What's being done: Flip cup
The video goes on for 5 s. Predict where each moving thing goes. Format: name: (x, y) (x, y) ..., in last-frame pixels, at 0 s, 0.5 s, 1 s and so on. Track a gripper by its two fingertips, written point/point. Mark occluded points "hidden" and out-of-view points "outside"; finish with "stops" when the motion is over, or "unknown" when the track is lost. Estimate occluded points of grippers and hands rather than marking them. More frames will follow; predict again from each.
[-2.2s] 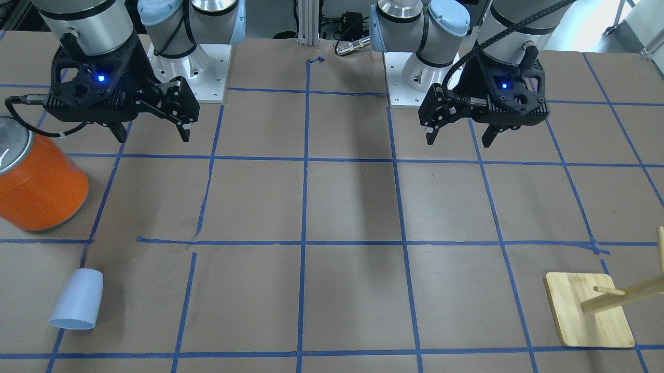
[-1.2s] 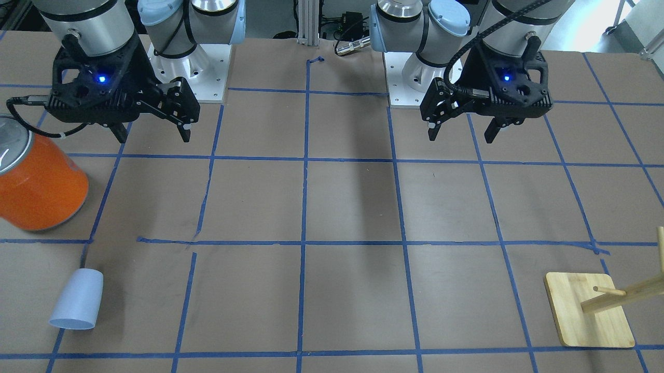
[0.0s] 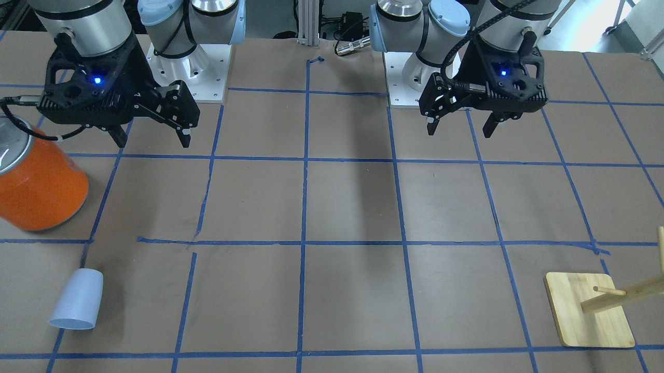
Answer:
light blue cup: (78, 299) (78, 299) (78, 299) (78, 299) (78, 299) (78, 299) (78, 299) (95, 300) (148, 293) (223, 281) (298, 268)
robot's right gripper: (185, 145)/(127, 144) (147, 196)/(91, 193) (86, 265)/(33, 266) (77, 299)/(29, 302) (88, 303)/(42, 306) (96, 306)/(53, 309) (100, 307)/(61, 309) (109, 306)/(70, 311) (179, 291)/(141, 308) (270, 264)/(245, 293) (311, 252)/(308, 284)

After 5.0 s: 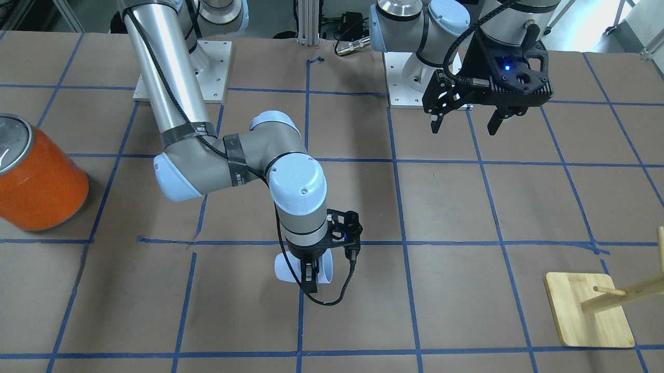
light blue cup: (305, 267) (311, 264) (316, 260) (321, 258) (323, 257) stops
robot's left gripper: (487, 132)/(435, 131) (487, 132)/(435, 131) (487, 132)/(435, 131) (487, 132)/(435, 131) (487, 132)/(435, 131) (486, 131)/(435, 130) (468, 148)/(419, 142) (431, 193)/(389, 183) (387, 230)/(353, 218) (365, 248)/(337, 235) (353, 254)/(328, 242)
robot's right gripper: (312, 251)/(311, 283) (320, 243)/(325, 273) (327, 241)/(332, 270) (328, 239)/(333, 270) (331, 234)/(338, 268) (324, 223)/(327, 260) (271, 183)/(257, 223) (203, 141)/(160, 174) (195, 128)/(138, 145) (203, 124)/(146, 126) (200, 122)/(144, 122)

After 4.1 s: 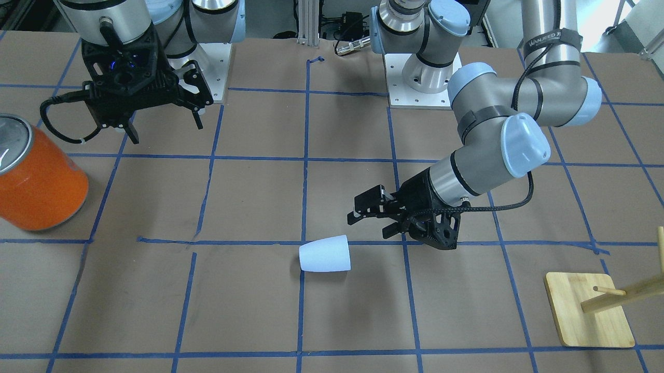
light blue cup: (326, 255) (326, 255) (326, 255) (326, 256) (329, 260) (332, 264) (365, 270) (423, 275) (476, 282) (479, 295) (482, 305)
robot's left gripper: (382, 234)/(349, 222) (363, 249)/(335, 237) (352, 255)/(327, 243) (340, 253)/(320, 244) (328, 253)/(319, 250) (325, 254)/(324, 253) (344, 266)/(342, 266) (406, 259)/(404, 259) (466, 276)/(463, 275) (472, 301)/(470, 301) (474, 298)/(465, 297)
robot's right gripper: (198, 127)/(140, 140) (202, 124)/(146, 125) (200, 121)/(144, 120) (198, 118)/(142, 116) (186, 119)/(129, 115) stops

